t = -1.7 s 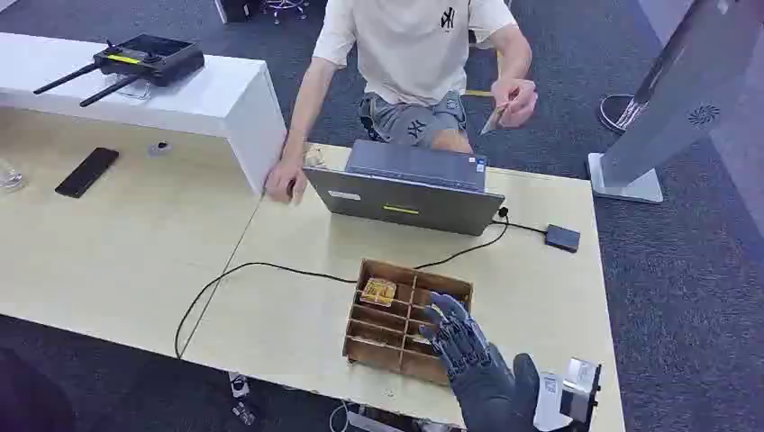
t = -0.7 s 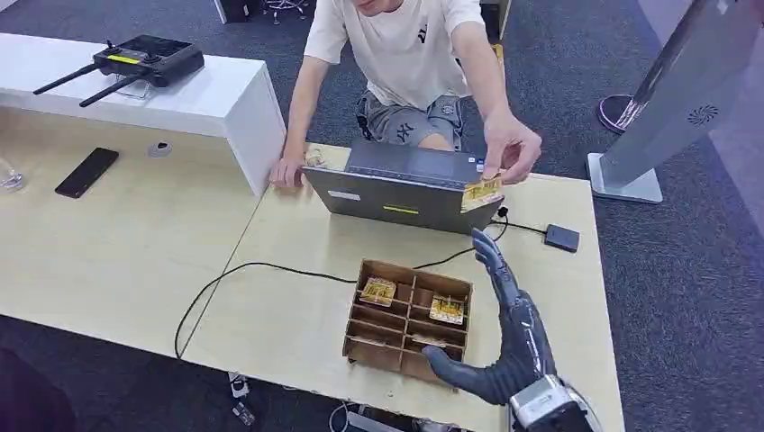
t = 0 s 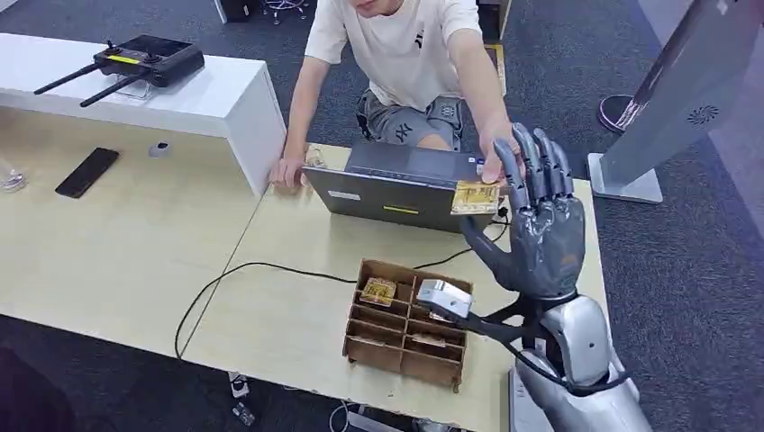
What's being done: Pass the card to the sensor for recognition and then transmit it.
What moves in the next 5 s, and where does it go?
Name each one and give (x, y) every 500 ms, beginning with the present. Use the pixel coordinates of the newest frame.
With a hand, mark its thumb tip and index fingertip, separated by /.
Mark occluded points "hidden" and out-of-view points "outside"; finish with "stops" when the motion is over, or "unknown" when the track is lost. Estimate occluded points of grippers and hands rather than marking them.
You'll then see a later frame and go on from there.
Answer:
yellow printed card: (475, 198) (475, 202) (474, 206) (474, 210) (508, 236) (542, 262) (575, 288) (572, 321) (561, 346) (544, 360) (540, 375)
robot hand: (464, 220)/(498, 142) (468, 216)/(493, 160) (471, 212)/(489, 177) (474, 208)/(485, 195) (513, 235)/(522, 221) (552, 263)/(560, 248) (591, 290)/(598, 274) (585, 319)/(592, 306) (571, 342)/(578, 328) (554, 358)/(560, 341) (553, 368)/(560, 356)
human hand on the right: (488, 180)/(501, 183) (474, 169)/(486, 173) (460, 159)/(470, 164) (445, 148)/(455, 155) (458, 152)/(467, 160) (471, 157)/(479, 165) (483, 161)/(491, 171) stops

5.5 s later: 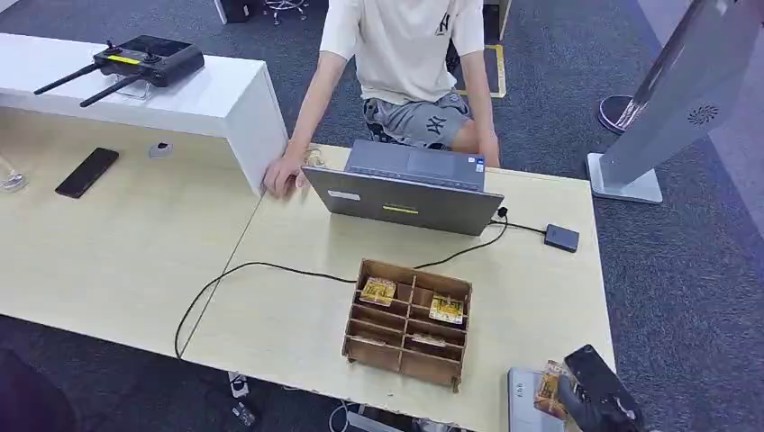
yellow printed card: (554, 390) (555, 393) (545, 391) (542, 389) (532, 379) (507, 333) (481, 287) (442, 199) (408, 119) hidden hidden
robot hand: (563, 380)/(572, 370) (565, 383)/(572, 372) (553, 380)/(561, 370) (549, 378)/(558, 368) (541, 367)/(549, 356) (521, 320)/(526, 307) (501, 273)/(502, 257) (458, 190)/(462, 174) (422, 116)/(431, 98) (430, 118)/(457, 81) (439, 120)/(482, 64)
human hand on the right: (480, 160)/(488, 171) (480, 160)/(488, 171) (480, 160)/(488, 171) (480, 160)/(488, 171) (480, 160)/(488, 171) (479, 160)/(487, 171) (478, 160)/(486, 171) (466, 131)/(470, 143) (459, 105)/(460, 119) (484, 124)/(490, 137) (510, 144)/(520, 155)

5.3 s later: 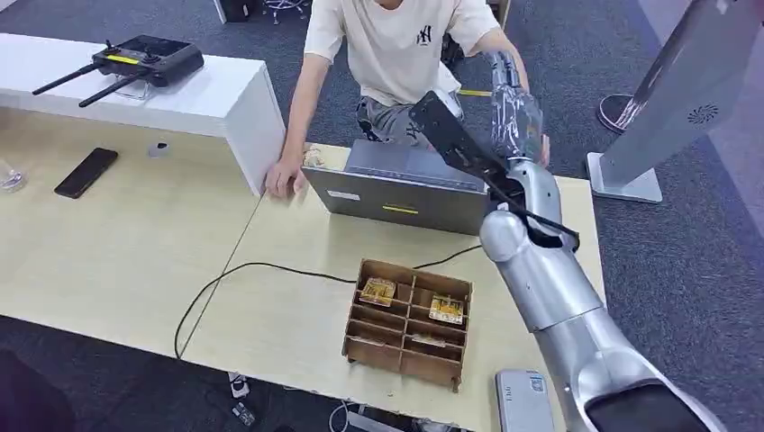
robot hand: (444, 122)/(498, 54) (430, 142)/(493, 68) (418, 253)/(472, 156) (424, 287)/(440, 242) (432, 315)/(424, 300) (435, 333)/(438, 280) (438, 333)/(440, 287) (442, 324)/(441, 309) (457, 309)/(459, 297) (463, 303)/(466, 285) (434, 332)/(433, 309)
human hand on the left: (298, 190)/(286, 198) (298, 187)/(285, 195) (300, 177)/(289, 187) (337, 89)/(332, 86) (363, 23)/(359, 9) (354, 21)/(344, 4) (353, 25)/(340, 7) (354, 27)/(341, 11) (358, 26)/(347, 10) (368, 22)/(362, 16) (379, 17)/(374, 36)
human hand on the right: (525, 155)/(538, 166) (535, 189)/(548, 195) (531, 195)/(546, 197) (531, 195)/(546, 198) (529, 194)/(545, 198) (522, 190)/(540, 197) (524, 196)/(545, 198) (528, 204)/(549, 200) stops

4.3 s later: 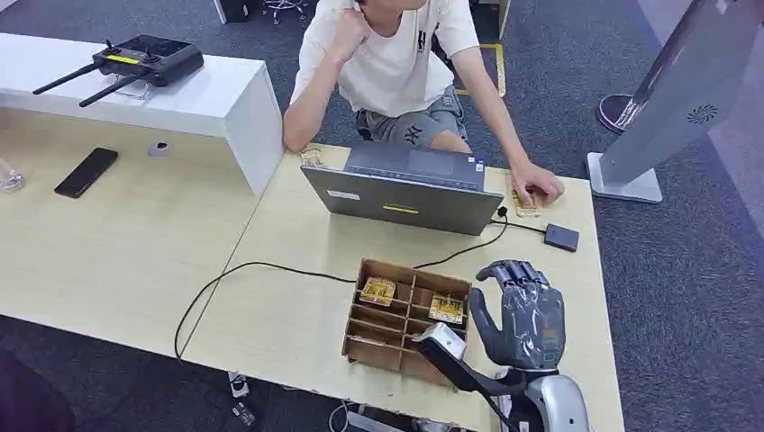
robot hand: (474, 291)/(479, 276) (445, 320)/(446, 300) (424, 345)/(422, 321) (433, 347)/(431, 328) (444, 344)/(442, 326) (454, 339)/(453, 322) (462, 335)/(462, 317) (470, 331)/(471, 312) (469, 324)/(471, 305) (459, 325)/(461, 305) (447, 331)/(446, 311)
human hand on the left: (364, 24)/(357, 8) (375, 19)/(369, 28) (384, 16)/(379, 46) (387, 19)/(382, 51) (388, 20)/(382, 51) (382, 23)/(373, 44) (366, 26)/(355, 29) (350, 30)/(337, 14) (341, 29)/(326, 7) (337, 27)/(322, 5) (334, 27)/(319, 5)
human hand on the right: (529, 203)/(548, 200) (529, 204)/(548, 201) (530, 204)/(548, 202) (530, 204)/(548, 202) (530, 204)/(548, 201) (529, 204)/(548, 199) (529, 202)/(547, 199) (529, 201)/(547, 199) (529, 200)/(546, 200) (535, 191)/(552, 191) (546, 174)/(562, 176)

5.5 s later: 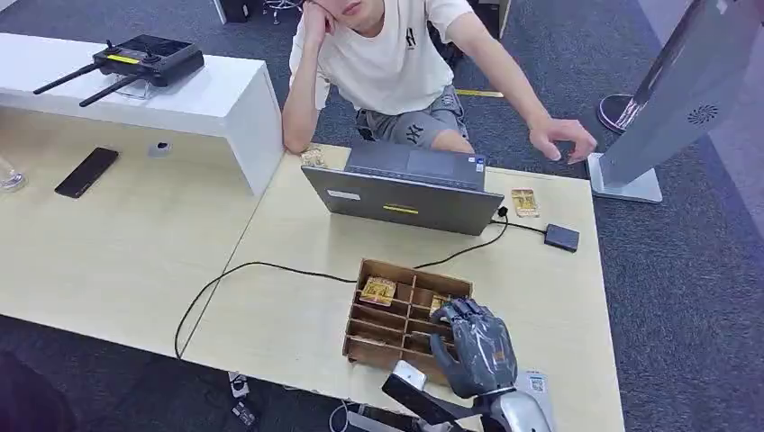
robot hand: (434, 338)/(432, 317) (433, 340)/(432, 322) (433, 339)/(431, 321) (431, 336)/(430, 318) (430, 331)/(428, 317) (433, 327)/(432, 318) (438, 323)/(437, 317) (439, 319)/(437, 308) (439, 315)/(438, 300) stops
human hand on the right: (556, 158)/(572, 161) (442, 150)/(470, 160) (416, 168)/(438, 193) (402, 178)/(419, 213) (403, 175)/(418, 210) (403, 172)/(418, 208) stops

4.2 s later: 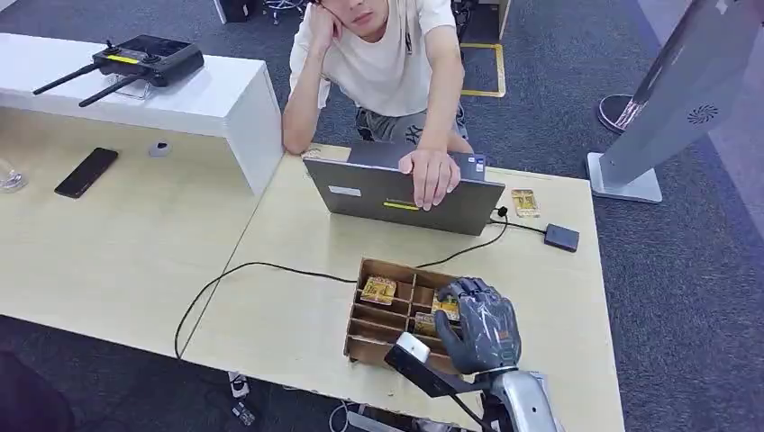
yellow printed card: (448, 307) (448, 307) (448, 307) (448, 307) (449, 306) (450, 305) (456, 302) (462, 299) (468, 291) (472, 257) (458, 187)
robot hand: (439, 314)/(438, 296) (438, 314)/(437, 299) (438, 314)/(436, 303) (437, 315)/(436, 308) (436, 317)/(434, 310) (437, 316)/(436, 308) (442, 307)/(442, 299) (447, 299)/(448, 290) (455, 288)/(457, 279) (467, 257)/(473, 248) (452, 187)/(459, 177)
human hand on the right: (403, 169)/(419, 205) (403, 169)/(419, 205) (403, 169)/(419, 204) (403, 168)/(419, 204) (403, 168)/(419, 203) (403, 168)/(419, 203) (403, 168)/(419, 203) (403, 168)/(419, 203) (403, 169)/(418, 204) (403, 173)/(417, 201) (406, 169)/(424, 175)

